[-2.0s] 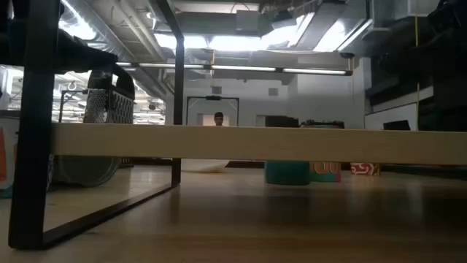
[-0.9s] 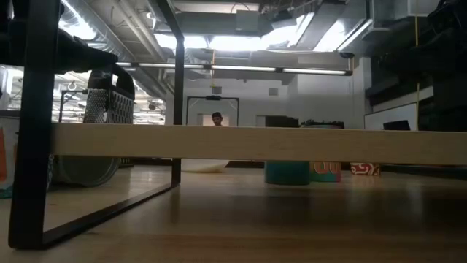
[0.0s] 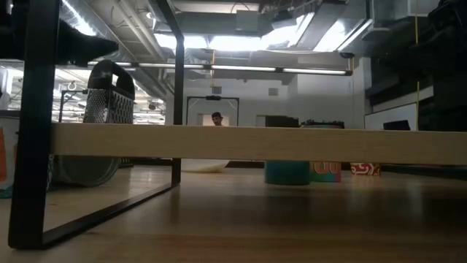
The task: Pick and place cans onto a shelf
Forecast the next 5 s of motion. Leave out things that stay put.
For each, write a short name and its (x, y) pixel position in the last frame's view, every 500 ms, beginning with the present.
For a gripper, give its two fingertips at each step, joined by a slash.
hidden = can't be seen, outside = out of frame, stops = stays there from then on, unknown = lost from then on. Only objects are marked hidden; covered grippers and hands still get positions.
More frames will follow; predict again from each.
robot's left gripper: (118, 42)/(116, 41) (111, 2)/outside outside outside (134, 9)/(136, 1) (93, 65)/(97, 59) (60, 96)/(65, 97) (66, 113)/(70, 116) (50, 140)/(55, 143) (53, 145)/(54, 145) (108, 112)/(109, 112)
robot's right gripper: (392, 58)/(385, 62) (392, 59)/(385, 62) (392, 59)/(385, 62) (391, 51)/(384, 55) stops

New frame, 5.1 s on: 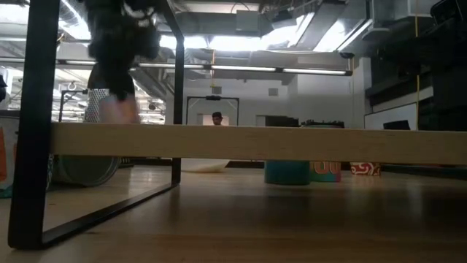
teal and pink corn can: (120, 118) (204, 53) (261, 14) (288, 43) (277, 69) (279, 72) (285, 69) (294, 55) (303, 39) stops
wooden shelf with black frame: (241, 140) (241, 140) (241, 140) (241, 139) (241, 139) (246, 139) (250, 139) stops
robot's left gripper: (125, 99)/(125, 98) (200, 32)/(200, 31) outside (270, 24)/(269, 23) (255, 53)/(253, 53) (256, 61)/(254, 61) (256, 61)/(254, 60) (278, 19)/(276, 19) (279, 22)/(278, 22) (280, 26)/(278, 25) (282, 28)/(280, 28)
robot's right gripper: (391, 48)/(384, 52) (386, 49)/(381, 53) (386, 49)/(381, 54) (386, 51)/(381, 55) (386, 52)/(381, 56) (400, 9)/(391, 17) outside outside outside outside/(305, 4) (332, 11)/(300, 25)

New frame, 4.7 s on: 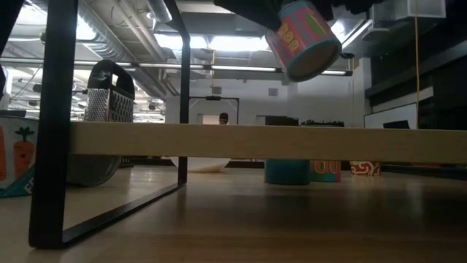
teal and pink corn can: (303, 41) (304, 44) (301, 50) (300, 53) (299, 54) (302, 59) (318, 64) (329, 63) (316, 52) (294, 31) (271, 18)
robot's left gripper: (282, 25)/(280, 25) (282, 28)/(281, 27) (281, 32)/(280, 32) (281, 33)/(280, 33) (284, 32)/(279, 32) (290, 27)/(283, 26) (291, 27)/(282, 27) (290, 29)/(281, 28) outside outside outside
robot's right gripper: outside/(302, 14) (326, 14)/(305, 24) (315, 21)/(312, 22) (314, 22)/(313, 23) (317, 26)/(316, 26) (318, 30)/(318, 30) (332, 44)/(331, 44) (347, 31)/(346, 32) (331, 27)/(330, 27) (312, 12)/(312, 12) outside

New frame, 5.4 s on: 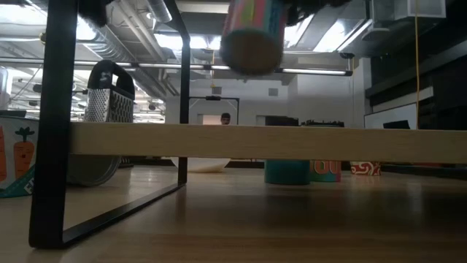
teal and pink corn can: (253, 31) (235, 93) (234, 108) (237, 109) (238, 113) (239, 113) (239, 113) (239, 113) (239, 113) (239, 111) (239, 108)
robot's left gripper: (101, 24)/(88, 17) (99, 32)/(87, 26) (101, 32)/(90, 27) (101, 32)/(90, 27) (101, 32)/(90, 27) (104, 29)/(92, 23) stops
robot's right gripper: outside (243, 65)/(243, 65) (241, 79)/(241, 79) (244, 77)/(242, 78) (246, 76)/(241, 79) (244, 71)/(238, 74) (257, 56)/(249, 63) (277, 85)/(260, 87) (262, 104)/(248, 103) (244, 93)/(242, 95) (231, 81)/(231, 83)

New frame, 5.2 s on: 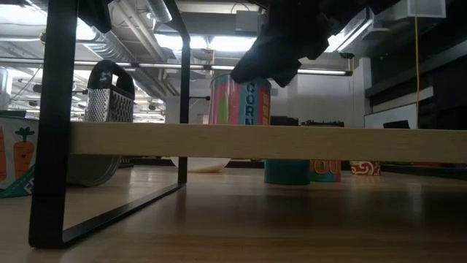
carrot can: (13, 156) (13, 156) (13, 156) (13, 156) (13, 156) (13, 156) (13, 156) (13, 156) (13, 156) (13, 144) (13, 117)
white and green can: (82, 154) (82, 154) (82, 154) (82, 154) (82, 154) (82, 154) (82, 154) (83, 154) (84, 154) (96, 155) (114, 155)
robot's left gripper: (104, 28)/(93, 22) (104, 28)/(92, 22) (99, 27)/(87, 20) outside outside (30, 27)/outside outside (1, 130)/outside outside outside outside
robot's right gripper: (231, 81)/(231, 83) (231, 81)/(230, 87) (244, 51)/(239, 61) outside/(282, 8) outside/(316, 2) outside outside stops

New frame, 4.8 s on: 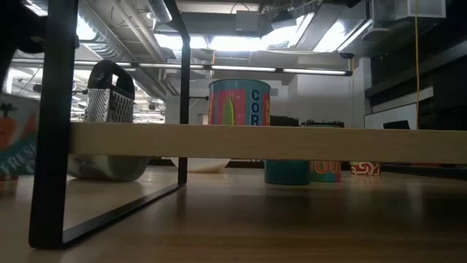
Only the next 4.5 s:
carrot can: (12, 134) (13, 93) (14, 90) (11, 32) hidden hidden hidden hidden (6, 34) (1, 45)
white and green can: (106, 155) (125, 155) (139, 155) (144, 155) (136, 155) (125, 155) (112, 155) (101, 154) (95, 154) (93, 154)

